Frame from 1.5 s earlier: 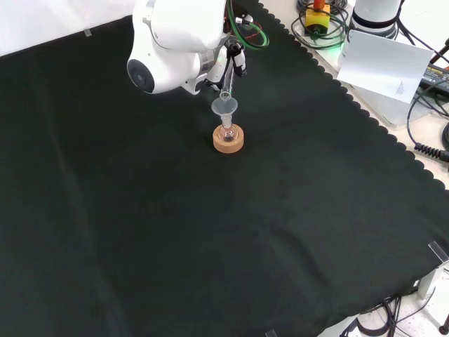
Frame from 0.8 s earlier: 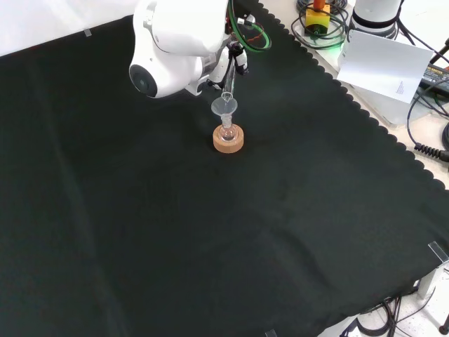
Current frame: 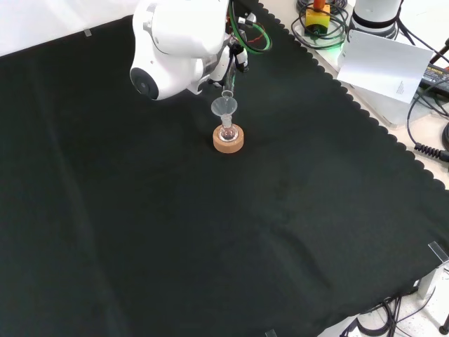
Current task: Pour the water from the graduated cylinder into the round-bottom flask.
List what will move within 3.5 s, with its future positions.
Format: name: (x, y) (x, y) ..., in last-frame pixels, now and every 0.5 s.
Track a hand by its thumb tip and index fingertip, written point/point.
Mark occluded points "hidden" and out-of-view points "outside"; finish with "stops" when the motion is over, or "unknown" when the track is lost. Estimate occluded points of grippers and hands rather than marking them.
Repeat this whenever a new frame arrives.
clear graduated cylinder: (231, 72) (231, 70) (231, 69) (231, 69) (230, 70) (230, 71) (228, 68) (223, 61)
white robot hand: (241, 68)/(224, 83) (241, 67)/(224, 81) (241, 66)/(224, 81) (241, 67)/(224, 81) (241, 67)/(223, 82) (240, 68)/(222, 82) (237, 67)/(220, 79) (233, 62)/(215, 72)

